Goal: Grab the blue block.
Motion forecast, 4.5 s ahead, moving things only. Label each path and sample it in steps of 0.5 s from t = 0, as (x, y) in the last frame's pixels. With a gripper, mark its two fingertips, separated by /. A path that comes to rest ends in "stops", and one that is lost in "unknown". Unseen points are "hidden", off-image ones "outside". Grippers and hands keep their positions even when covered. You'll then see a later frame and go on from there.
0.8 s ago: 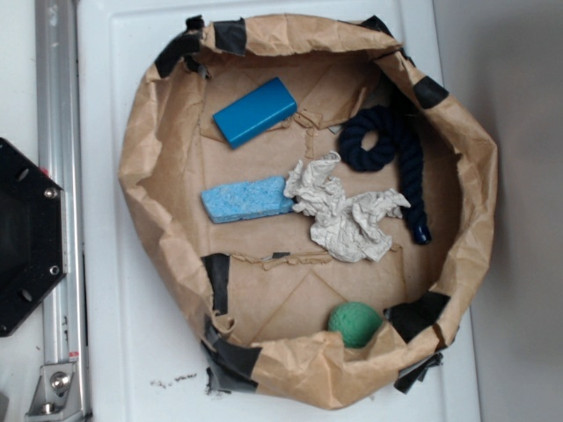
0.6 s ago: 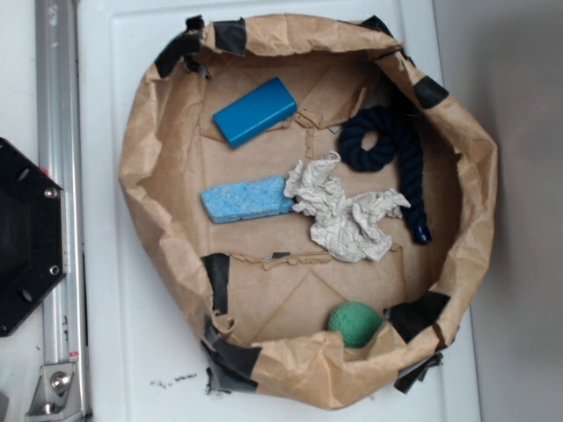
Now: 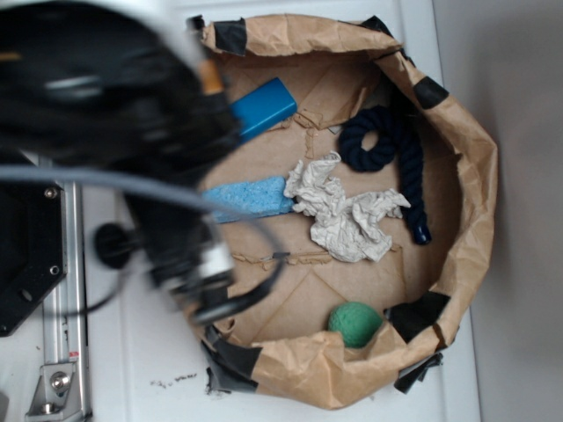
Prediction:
blue block: (255, 112) (255, 112) (255, 112) (255, 112) (255, 112) (268, 120) (281, 128) (291, 134) (337, 182) (287, 168)
crumpled white paper: (345, 209) (345, 209) (345, 209) (345, 209) (345, 209) (348, 214) (351, 219) (350, 219) (347, 215) (347, 215)
robot's right gripper: (153, 139)/(184, 257) (257, 127)/(320, 200) (219, 70)/(282, 133) (205, 59)/(264, 122) (237, 72)/(289, 129) (260, 98)/(310, 156) (281, 122)/(313, 162) (312, 144)/(334, 186) (375, 220)/(387, 284) (284, 172)/(286, 232)

